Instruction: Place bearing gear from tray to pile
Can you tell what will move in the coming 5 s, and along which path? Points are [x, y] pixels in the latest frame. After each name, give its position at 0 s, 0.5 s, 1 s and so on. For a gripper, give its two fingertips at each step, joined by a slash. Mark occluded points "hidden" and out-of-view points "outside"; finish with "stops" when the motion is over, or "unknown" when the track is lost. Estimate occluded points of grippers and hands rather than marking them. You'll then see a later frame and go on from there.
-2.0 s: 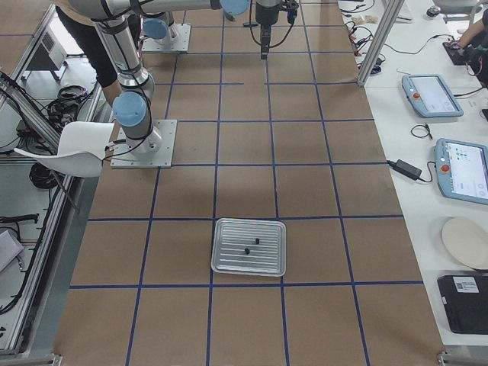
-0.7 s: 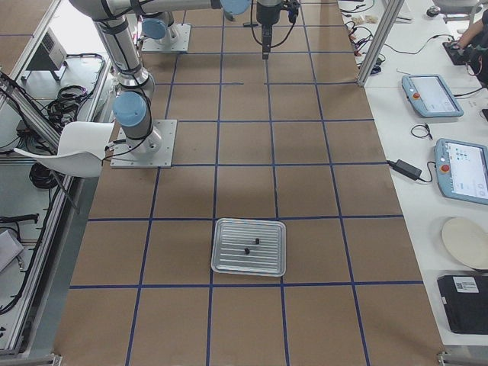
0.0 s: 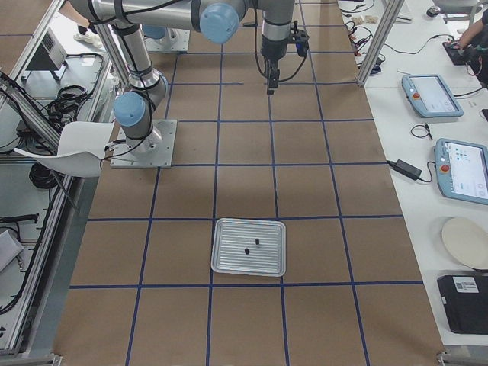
robot's right gripper: [267, 79]/[270, 97] [258, 159]/[266, 182] [249, 221]/[258, 245] [247, 233]/[245, 258] [246, 236]/[236, 259] [253, 250]/[242, 272] [254, 250]/[242, 271] [256, 248]/[243, 269] [253, 247]/[242, 265] [251, 248]/[242, 262] [247, 251]/[244, 256]

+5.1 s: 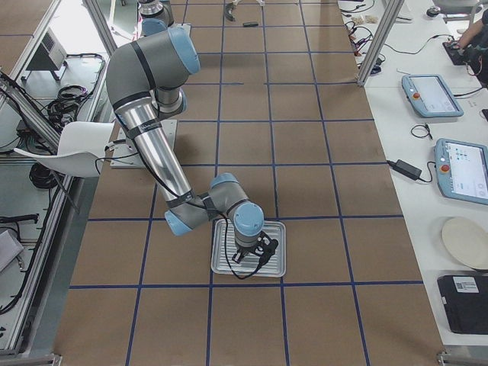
robot's left gripper: outside outside outside outside outside outside outside outside outside [272, 17]/[278, 27] [277, 46]/[285, 56]
robot's right gripper: [247, 252]/[244, 255] [247, 238]/[245, 241] [266, 175]/[264, 177] [272, 114]/[270, 115] [272, 79]/[269, 80] [273, 72]/[271, 74] [272, 75]/[267, 78] [281, 74]/[269, 83] [291, 96]/[281, 108] [283, 148]/[278, 167] [276, 202]/[273, 223]

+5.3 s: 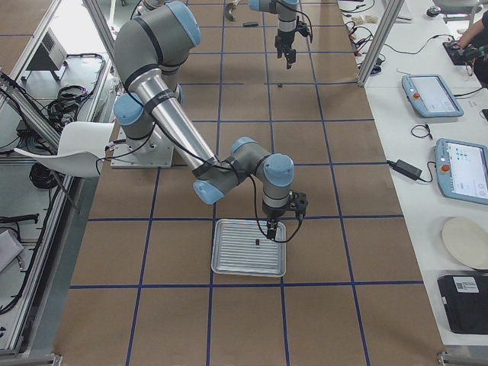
small black bearing gear: [280, 85] [280, 86] [280, 86] [281, 86] [284, 75] [280, 33] hidden hidden hidden hidden hidden
small black bearing gear: [257, 241] [257, 241] [257, 241] [257, 241] [258, 243] [256, 243] [254, 199] [252, 169] hidden hidden hidden
robot's left gripper: [280, 61]/[289, 71] [279, 75]/[287, 85] [278, 80]/[286, 90] [281, 85]/[283, 89] [284, 69]/[285, 72] [279, 28]/[279, 30] [271, 7]/[270, 9] [263, 5]/[263, 8] [256, 13]/[256, 15] [258, 8]/[257, 13] [265, 3]/[264, 12]
robot's right gripper: [272, 219]/[270, 241] [266, 228]/[263, 248] [262, 231]/[260, 247] [260, 233]/[258, 248] [259, 238]/[258, 244] [257, 236]/[256, 241] [255, 202]/[252, 207] [254, 149]/[251, 153] [254, 108]/[250, 110] [258, 82]/[254, 83] [262, 75]/[258, 77]

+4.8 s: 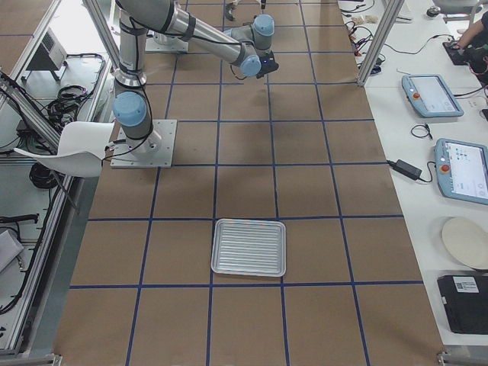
small black bearing gear: hidden [258, 85] [257, 86] [255, 86] [254, 86] [255, 87] [256, 73] [257, 57] [258, 41] hidden hidden
robot's left gripper: [263, 2]/[261, 10] [266, 12]/[267, 20] [264, 28]/[267, 38] [259, 51]/[265, 60] [253, 70]/[260, 80] [251, 78]/[256, 88] [255, 85]/[257, 89] [258, 74]/[259, 75] [258, 43]/[258, 44] [255, 16]/[255, 18] [256, 8]/[255, 9]
robot's right gripper: [261, 76]/[257, 78] [266, 78]/[258, 81] [279, 70]/[265, 79] [288, 61]/[280, 74] [281, 39]/[280, 54] [275, 44]/[276, 59] [268, 47]/[270, 62] [274, 43]/[276, 57] stops

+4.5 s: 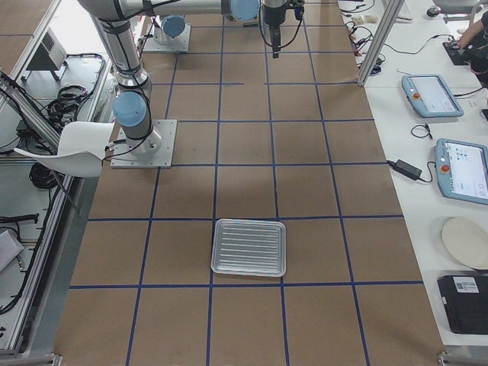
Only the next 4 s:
robot's left gripper: [255, 16]/[255, 17] [256, 8]/[255, 9] [257, 11]/[257, 12] [258, 7]/[257, 13] [260, 2]/[259, 8] outside outside outside outside

